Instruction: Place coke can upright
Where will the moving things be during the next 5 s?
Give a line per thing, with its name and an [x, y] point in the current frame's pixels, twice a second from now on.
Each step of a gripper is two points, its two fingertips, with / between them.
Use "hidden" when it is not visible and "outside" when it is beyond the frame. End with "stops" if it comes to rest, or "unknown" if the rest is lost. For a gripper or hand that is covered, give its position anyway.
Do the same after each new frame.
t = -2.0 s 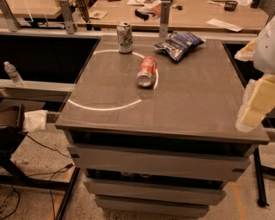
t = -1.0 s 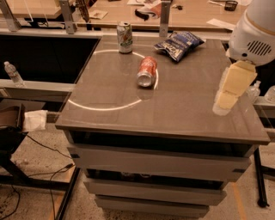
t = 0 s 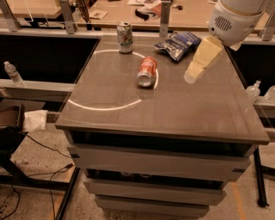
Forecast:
robot gripper: [188, 80]/[231, 47] [182, 73]/[236, 46] [179, 70]/[236, 46] [162, 61]/[218, 44] [147, 57]/[201, 42] [133, 54]/[184, 41] [121, 55]/[171, 41] [116, 57]/[164, 43] [118, 61]/[161, 46] [124, 63]/[167, 48] [125, 60]/[173, 50]

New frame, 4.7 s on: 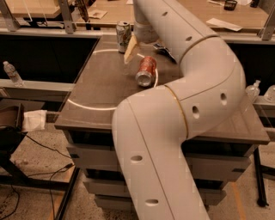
red coke can: [147, 71] [147, 71] [147, 71] [147, 71] [147, 71] [147, 71] [147, 71] [146, 71] [143, 72] [144, 71] [148, 65]
robot gripper: [126, 62]/[170, 49] [125, 58]/[174, 51] [124, 58]/[175, 54] [124, 61]/[175, 57] [123, 64]/[174, 61] [122, 67]/[173, 64] [120, 70]/[171, 67] [122, 74]/[166, 71] [131, 79]/[155, 77] [133, 80]/[155, 78] [137, 71]/[159, 67]

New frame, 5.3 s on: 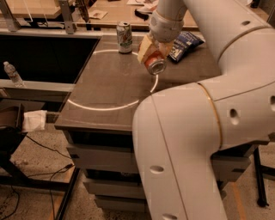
red coke can: [152, 58] [161, 47] [170, 41] [169, 38] [170, 42] [173, 42] [180, 46] [184, 53] [184, 61] [183, 68] [183, 73]
robot gripper: [141, 61]/[163, 57] [149, 51]/[167, 45] [158, 45]/[169, 37] [157, 44]/[168, 36] [156, 50]/[168, 40] [159, 50]/[170, 40] [166, 51]/[175, 43] [171, 57]/[179, 48] [172, 67]/[180, 56] [170, 75]/[180, 64] [170, 80]/[180, 68]

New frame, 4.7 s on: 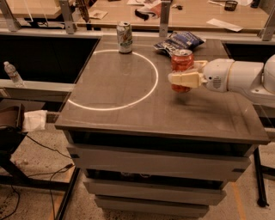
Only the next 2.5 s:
red coke can: [182, 71] [183, 74] [183, 78] [184, 80] stops
robot gripper: [169, 78]/[179, 66] [170, 81]/[180, 69] [170, 84]/[180, 73] [170, 88]/[183, 74] [169, 93]/[189, 72] [168, 98]/[196, 69]

